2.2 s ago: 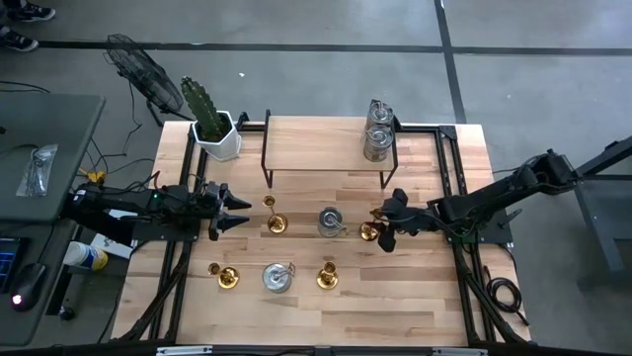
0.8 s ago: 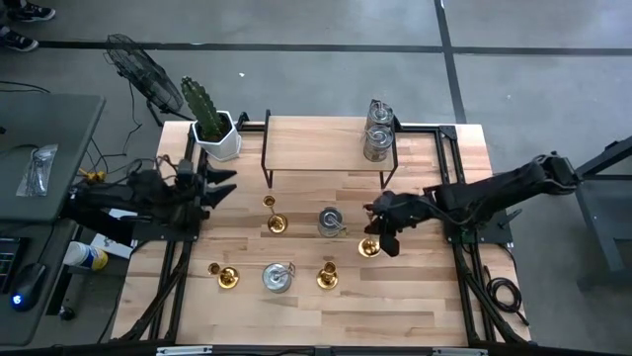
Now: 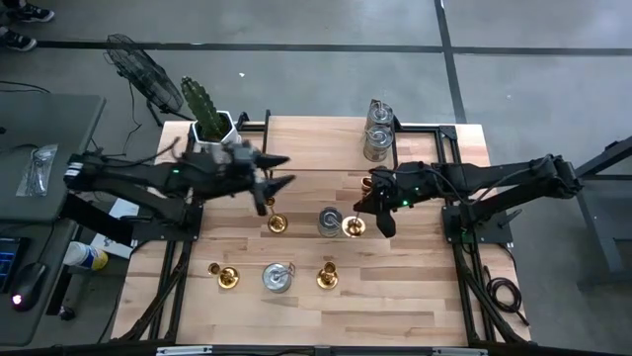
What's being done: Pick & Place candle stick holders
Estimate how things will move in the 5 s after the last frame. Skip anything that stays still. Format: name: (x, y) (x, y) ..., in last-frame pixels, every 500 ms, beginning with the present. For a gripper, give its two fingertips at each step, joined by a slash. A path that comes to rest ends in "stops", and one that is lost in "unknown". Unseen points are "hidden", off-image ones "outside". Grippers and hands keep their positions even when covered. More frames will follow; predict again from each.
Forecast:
tall gold candlestick holder: (359, 208) (359, 208) (359, 208) (359, 208) (359, 208) (358, 208) (358, 208) (358, 208) (357, 206) (355, 203) (337, 176)
robot's left gripper: (292, 160)/(298, 176) (336, 176)/(342, 193) (355, 177)/(360, 192) (361, 181)/(365, 195) (364, 183)/(367, 198) (367, 185)/(370, 200) (370, 187)/(373, 198) (371, 189)/(372, 196) (371, 190)/(372, 196) (369, 189)/(371, 196) (340, 147)/(345, 153)
robot's right gripper: (353, 208)/(353, 208) (353, 209)/(353, 208) (353, 210)/(353, 210) (352, 210)/(352, 210) (351, 210)/(351, 210) (351, 210)/(351, 210) (351, 210)/(351, 210) (352, 211)/(352, 210) (352, 213)/(352, 210) (359, 219)/(360, 206) (374, 208)/(375, 194)

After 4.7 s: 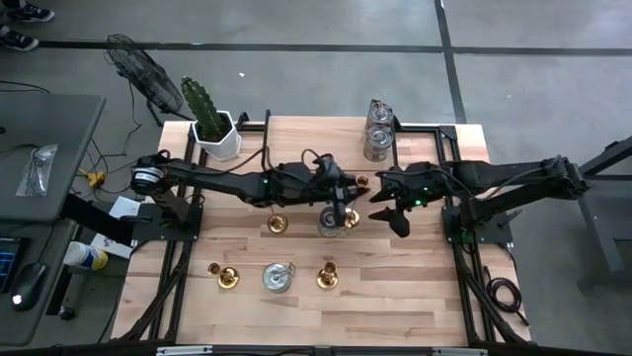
tall gold candlestick holder: (354, 202) (326, 159) (317, 134) (301, 119) (284, 110) (280, 106) (278, 104) (278, 104) (279, 104) (279, 108) (278, 111)
robot's left gripper: (364, 179)/(367, 186) (332, 135)/(337, 140) (321, 108)/(327, 113) (298, 87)/(305, 90) (276, 86)/(283, 86) (271, 81)/(278, 81) (272, 78)/(279, 79) (273, 80)/(280, 81) (276, 83)/(283, 84) (272, 88)/(284, 90) (263, 85)/(280, 88)
robot's right gripper: (368, 217)/(368, 202) (374, 205)/(376, 191) (374, 201)/(376, 188) (373, 195)/(377, 181) stops

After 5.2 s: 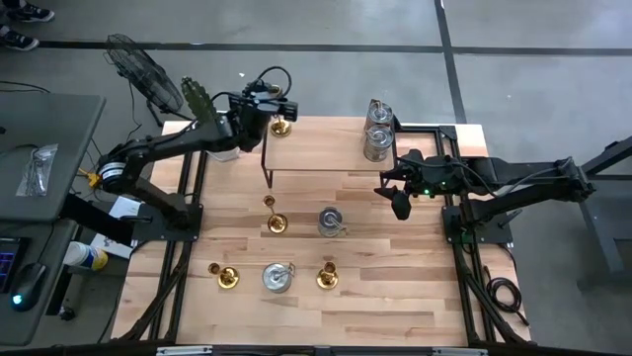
robot's left gripper: (262, 88)/(280, 91) (267, 93)/(285, 98) (267, 97)/(285, 103) (259, 110)/(276, 118) (254, 148)/(265, 164) (243, 182)/(248, 200) (260, 201)/(264, 217) (273, 200)/(278, 216) (274, 203)/(277, 212) stops

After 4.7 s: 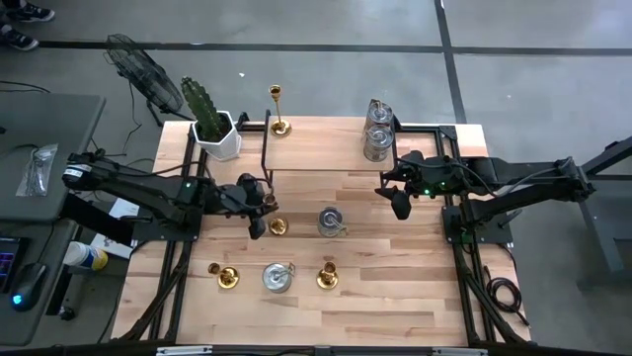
tall gold candlestick holder: (275, 216) (276, 213) (276, 193) (273, 164) (275, 139) (275, 133) stops
robot's left gripper: (276, 205)/(277, 208) (278, 204)/(278, 205) (275, 183)/(276, 184) (266, 149)/(267, 151) (273, 123)/(275, 124) (281, 119)/(282, 120) (276, 115)/(278, 115) stops

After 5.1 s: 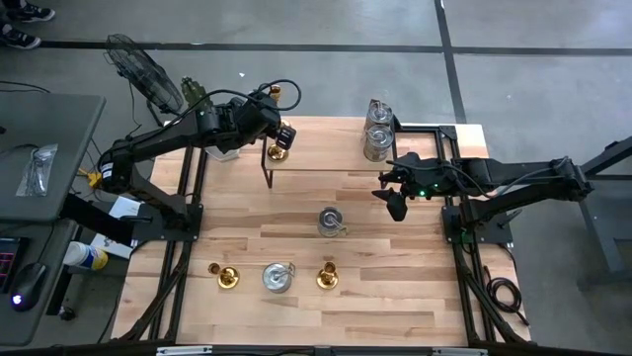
robot's left gripper: (273, 115)/(278, 117) (268, 112)/(282, 120) (260, 121)/(274, 131) (244, 154)/(256, 166) (249, 197)/(253, 214) (251, 225)/(253, 242) (259, 245)/(259, 262) (270, 246)/(268, 266) (265, 237)/(266, 261) (259, 219)/(264, 243) (243, 213)/(249, 236)
robot's right gripper: (371, 192)/(377, 180) (371, 193)/(377, 180) (372, 193)/(378, 181) (372, 193)/(378, 180) (372, 193)/(378, 181) (373, 196)/(378, 182) (373, 197)/(377, 183) (374, 199)/(378, 184) (367, 214)/(368, 199) (342, 222)/(342, 207) (340, 226)/(340, 209)

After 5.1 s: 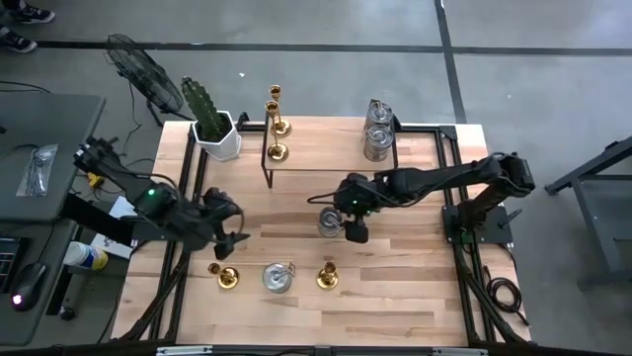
clear glass holder with handle: (331, 222) (331, 222) (331, 222) (331, 222) (331, 222) (331, 222) (331, 222) (331, 222) (333, 222) (335, 207) (337, 190)
robot's left gripper: (243, 212)/(249, 234) (230, 197)/(237, 216) (227, 193)/(233, 213) stops
robot's right gripper: (338, 226)/(339, 206) (330, 230)/(334, 205) (323, 234)/(326, 210) (319, 231)/(323, 207) (321, 224)/(325, 199) (326, 225)/(331, 202) (322, 229)/(328, 206) (323, 233)/(328, 213) (325, 234)/(334, 214) (324, 221)/(335, 202) (328, 178)/(344, 161)

